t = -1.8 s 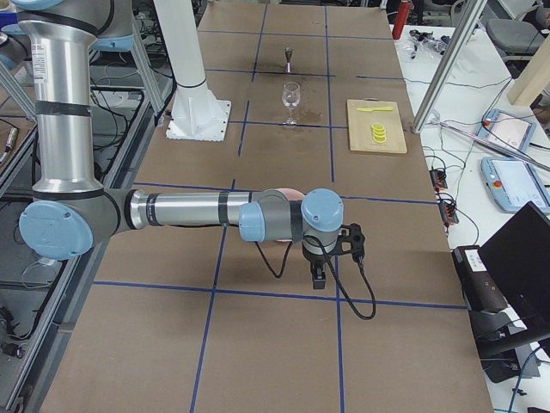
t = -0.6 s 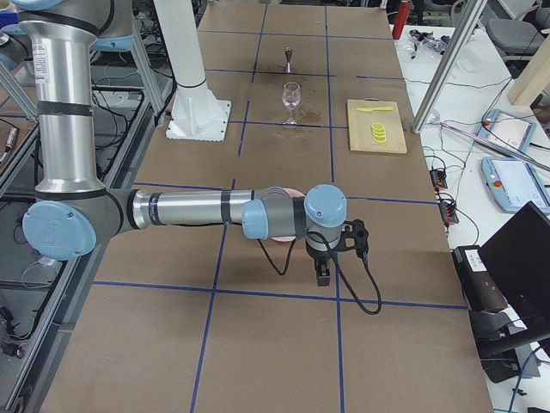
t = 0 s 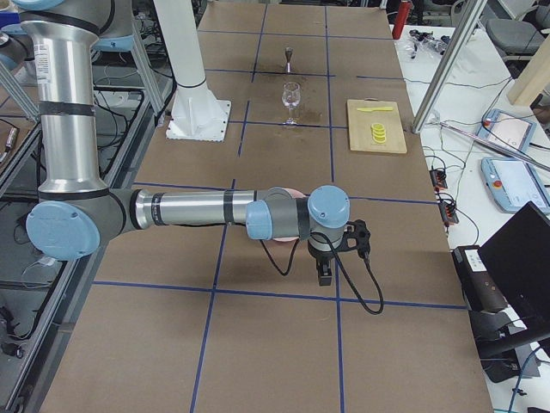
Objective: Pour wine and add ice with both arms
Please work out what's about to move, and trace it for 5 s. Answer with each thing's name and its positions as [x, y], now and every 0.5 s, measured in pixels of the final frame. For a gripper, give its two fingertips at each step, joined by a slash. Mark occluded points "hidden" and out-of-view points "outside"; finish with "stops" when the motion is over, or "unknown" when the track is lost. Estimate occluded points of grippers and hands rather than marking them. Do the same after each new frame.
robot's left gripper: outside outside [287, 16]/[286, 21] [276, 33]/[276, 40] [269, 41]/[271, 49] [270, 48]/[272, 56] [276, 53]/[277, 61] [279, 57]/[280, 66] [282, 57]/[283, 66] [286, 57]/[288, 66] [289, 58]/[290, 67]
robot's right gripper: [319, 248]/[322, 278] [320, 245]/[324, 275] [319, 243]/[323, 273] [319, 243]/[322, 273] [323, 235]/[324, 265] [326, 213]/[325, 241] [325, 208]/[325, 235] [323, 201]/[322, 228] [323, 198]/[322, 224] [320, 193]/[320, 219] [316, 185]/[315, 210]

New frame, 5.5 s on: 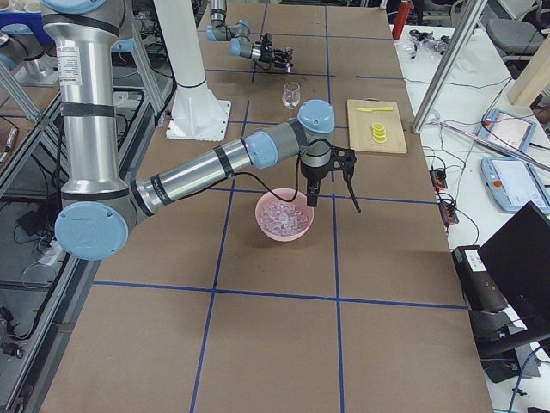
steel jigger: [289, 60] [289, 60] [291, 57] [294, 53] [298, 49] [303, 44] [307, 42] [307, 44] [307, 46] [305, 49] [300, 55]
robot's left gripper: [290, 59]/[292, 66] [292, 61]/[292, 64] [292, 60]/[292, 62] [295, 56]/[296, 58] [301, 50]/[301, 52] [306, 47]/[307, 49] [311, 42]/[312, 44] [313, 42]/[313, 45] [312, 50]/[312, 53] [311, 53]/[310, 56] [309, 55]/[308, 59]
robot's right gripper: [314, 179]/[312, 203] [313, 175]/[310, 199] [312, 172]/[309, 195] [313, 171]/[309, 195] [312, 170]/[309, 193] [312, 168]/[309, 192] [311, 168]/[308, 192] [311, 169]/[308, 193] [311, 171]/[309, 195] [305, 176]/[302, 201] [299, 173]/[296, 196]

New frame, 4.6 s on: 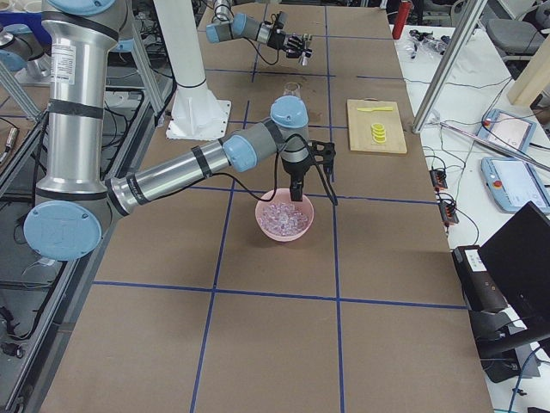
steel jigger: [304, 50] [298, 56] [293, 63] [291, 64] [291, 64] [291, 64] [293, 62] [295, 61] stops
robot's left gripper: [310, 53]/[310, 56] [307, 58]/[306, 61] [298, 68]/[296, 71] [297, 72]/[295, 76] [298, 69]/[297, 74] [299, 67]/[298, 72] [301, 64]/[299, 69] [303, 61]/[301, 66] stops

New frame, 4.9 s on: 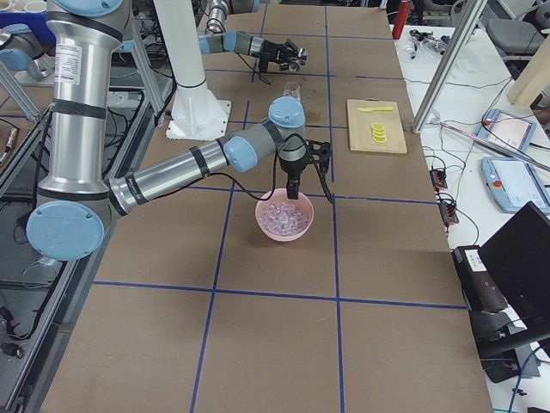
steel jigger: [298, 60] [298, 58] [298, 56] [299, 55] [301, 56] [305, 54] [311, 48] [318, 38] [316, 35] [315, 32] [313, 30]
robot's left gripper: [305, 60]/[304, 64] [306, 58]/[304, 63] [306, 59]/[304, 64] [306, 56]/[305, 61] [306, 58]/[304, 62] [311, 59]/[310, 62] [318, 50]/[317, 53] [324, 42]/[323, 45] [323, 38]/[322, 40] [320, 35]/[319, 38] [318, 33]/[318, 36]
robot's right gripper: [298, 174]/[295, 197] [299, 173]/[296, 197] [299, 171]/[297, 195] [300, 172]/[298, 196] [301, 172]/[299, 195] [300, 172]/[298, 195] [298, 172]/[296, 194] [290, 180]/[289, 201] [286, 190]/[286, 211] [284, 196]/[285, 217] [283, 201]/[284, 221]

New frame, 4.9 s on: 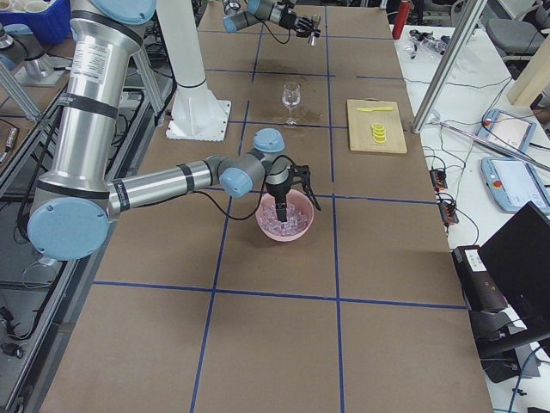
steel jigger: [314, 30] [312, 29] [312, 29] [312, 29] [312, 30] [311, 30] [311, 31] [311, 34] [311, 37] [307, 41] [302, 46]
clear ice cube: [286, 224] [286, 224] [286, 224] [286, 224] [286, 223] [286, 222] [286, 218] [286, 207] [289, 198] [293, 187] [296, 174]
robot's left gripper: [319, 33]/[318, 36] [318, 33]/[317, 36] [317, 33]/[316, 35] [316, 33]/[316, 36] [316, 33]/[315, 35] [316, 33]/[315, 36] [316, 33]/[315, 36] [316, 36]/[315, 39] [315, 41]/[315, 43] [310, 43]/[310, 44] [302, 47]/[302, 49]
robot's right gripper: [283, 201]/[284, 221] [284, 204]/[285, 223] [286, 207]/[287, 223] [286, 210]/[287, 224] [285, 212]/[286, 224] [285, 214]/[285, 224] [284, 214]/[285, 219] [286, 202]/[286, 208] [291, 191]/[291, 197] [293, 182]/[293, 189] [299, 169]/[299, 175]

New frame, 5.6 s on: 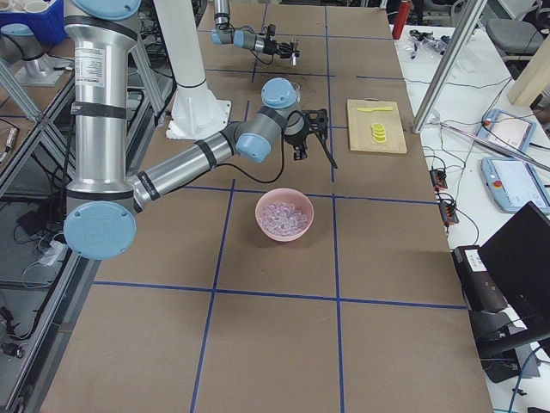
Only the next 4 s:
clear ice cube: [301, 158] [303, 153] [305, 147] stops
robot's left gripper: [298, 53]/[298, 55] [295, 58]/[295, 60] [294, 59]/[294, 61] [293, 61]/[293, 63] [293, 62]/[293, 64] [293, 61]/[293, 65] [291, 58]/[290, 66] [289, 56]/[288, 65] [286, 56]/[283, 64]
robot's right gripper: [304, 150]/[304, 157] [308, 140]/[308, 147] [310, 136]/[310, 143] stops

